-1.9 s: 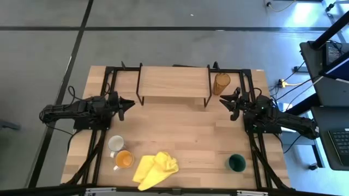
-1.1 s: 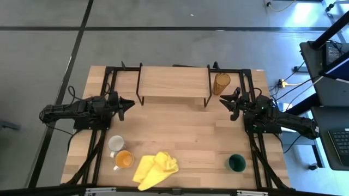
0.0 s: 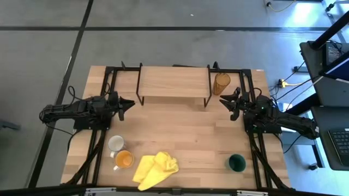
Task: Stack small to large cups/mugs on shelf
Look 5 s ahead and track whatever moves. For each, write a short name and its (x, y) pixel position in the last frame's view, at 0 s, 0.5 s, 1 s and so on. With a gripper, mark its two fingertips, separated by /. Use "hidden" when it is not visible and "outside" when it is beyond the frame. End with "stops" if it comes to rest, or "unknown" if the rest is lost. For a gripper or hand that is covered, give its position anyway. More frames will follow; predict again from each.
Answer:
robot's left gripper: (135, 102)/(135, 104) (135, 102)/(135, 104) (135, 102)/(135, 104) (135, 101)/(135, 103) (135, 100)/(135, 102) (134, 96)/(134, 97) (134, 95)/(134, 96) (135, 100)/(135, 101) (133, 106)/(133, 108) stops
robot's right gripper: (219, 100)/(220, 96) (219, 100)/(220, 96) (219, 100)/(220, 96) (219, 100)/(220, 96) (219, 100)/(220, 96) (227, 92)/(227, 89) (228, 97)/(226, 92) (229, 111)/(226, 106) (228, 142)/(226, 136) (197, 137)/(195, 132) (196, 108)/(193, 102)

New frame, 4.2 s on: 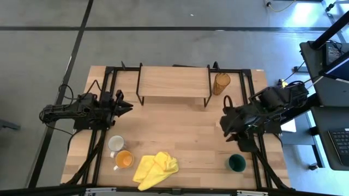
robot's right gripper: (226, 142)/(224, 137) (192, 115)/(190, 109) (192, 111)/(189, 105) (189, 111)/(189, 106) (219, 109)/(220, 105) (227, 127)/(229, 123) (229, 93)/(233, 91) (237, 89)/(241, 87) (230, 73)/(234, 72) (227, 80)/(233, 78) (226, 81)/(231, 79)

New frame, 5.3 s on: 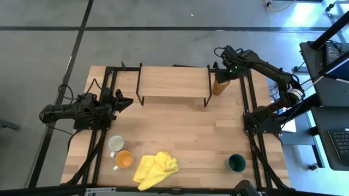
amber glass tumbler: (221, 84) (224, 87) (221, 75) (210, 75) (198, 75) (192, 73) (193, 72) (195, 73) stops
robot's right gripper: (225, 80)/(229, 79) (230, 82)/(231, 82) (229, 70)/(229, 70) (223, 68)/(223, 67) (202, 68)/(202, 68) (200, 67)/(200, 67) (200, 67)/(201, 67) (200, 67)/(201, 66) (199, 68)/(201, 67) (201, 65)/(203, 64) (201, 64)/(202, 63)

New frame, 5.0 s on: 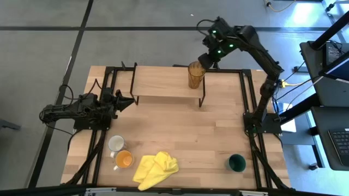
dark green cup: (236, 163) (236, 163) (236, 163) (236, 163) (236, 163) (236, 163) (236, 163) (237, 163) (237, 163) (225, 154) (200, 136)
robot's right gripper: (201, 64)/(202, 63) (230, 66)/(231, 66) (244, 116)/(245, 115) (249, 131)/(249, 129) (242, 149)/(242, 147) (237, 159)/(238, 154) (237, 159)/(238, 152) (237, 158)/(238, 152) (237, 155)/(238, 154) (227, 147)/(227, 147) (201, 127)/(201, 127)

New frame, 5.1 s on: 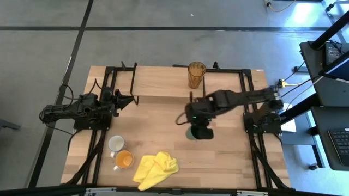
dark green cup: (195, 132) (177, 111) (168, 93) (170, 90) (172, 90) (171, 87) (171, 84) (170, 83) (167, 88) (166, 100) (167, 95)
robot's left gripper: (134, 97)/(134, 99) (134, 97)/(134, 99) (134, 98)/(134, 99) (130, 90)/(130, 91) (146, 78)/(146, 78) (148, 73)/(148, 73) (144, 72)/(144, 72) (144, 73)/(144, 73) (146, 75)/(146, 75) (139, 81)/(139, 81) (128, 85)/(128, 85)
robot's right gripper: (197, 123)/(197, 123) (181, 105)/(181, 105) (176, 88)/(176, 87) (177, 86)/(177, 86) (178, 85)/(178, 85) (178, 81)/(178, 80) (176, 76)/(177, 75) (177, 77)/(177, 77) (175, 82)/(175, 82) (174, 94)/(174, 94) (176, 92)/(176, 92)

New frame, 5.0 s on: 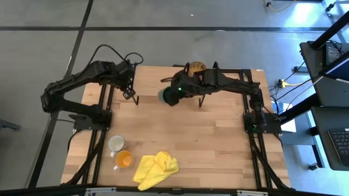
dark green cup: (167, 95) (177, 87) (180, 88) (180, 93) (178, 111) (176, 130) (172, 133) (166, 133) (166, 133) (161, 132) (160, 132)
robot's left gripper: (128, 85)/(128, 85) (128, 88)/(128, 88) (126, 90)/(126, 90) (126, 90)/(126, 90) (126, 90)/(126, 90) (127, 93)/(127, 93) (134, 103)/(134, 103) (135, 109)/(135, 109) (137, 108)/(137, 108) (137, 108)/(137, 108) (138, 113)/(138, 113)
robot's right gripper: (176, 92)/(176, 92) (188, 86)/(188, 86) (189, 86)/(189, 86) (188, 87)/(188, 87) (182, 95)/(182, 95) (186, 128)/(186, 128) (172, 125)/(173, 125) (172, 128)/(173, 128) (172, 129)/(172, 129) (168, 129)/(170, 128) (161, 126)/(163, 124)

